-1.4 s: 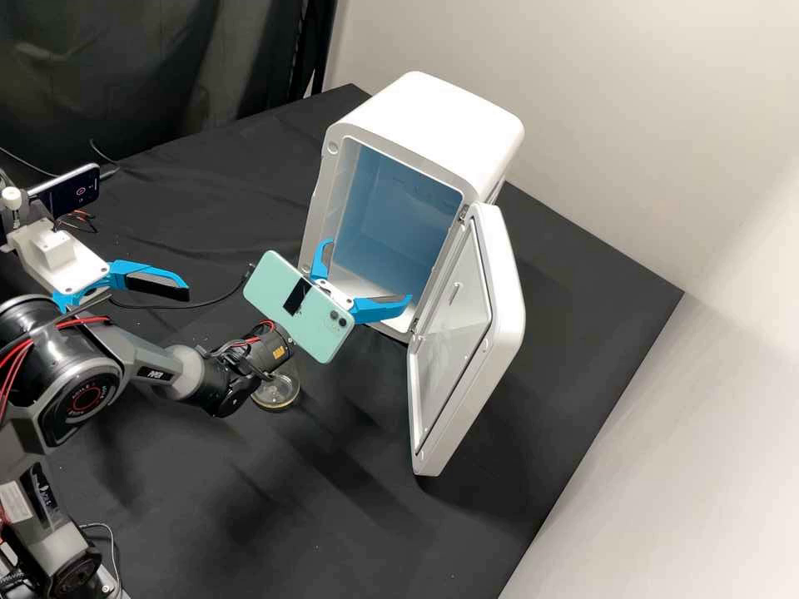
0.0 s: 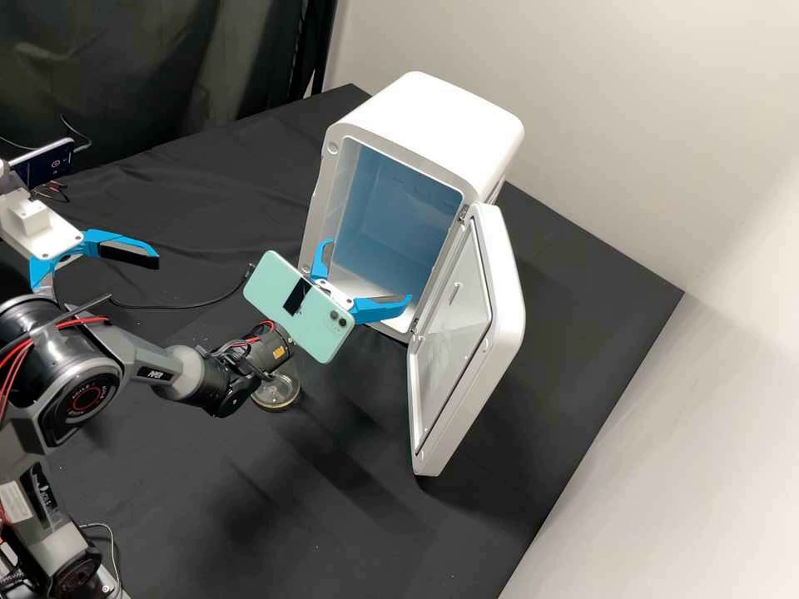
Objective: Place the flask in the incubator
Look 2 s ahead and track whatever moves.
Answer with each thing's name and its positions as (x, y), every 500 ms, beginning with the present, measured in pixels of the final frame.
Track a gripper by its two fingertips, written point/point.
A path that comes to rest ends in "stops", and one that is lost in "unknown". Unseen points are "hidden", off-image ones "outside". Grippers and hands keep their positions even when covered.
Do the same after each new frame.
robot's left gripper: (48, 314)/(151, 258) (44, 320)/(147, 267) (74, 341)/(161, 285) (124, 320)/(190, 264) (150, 303)/(204, 247)

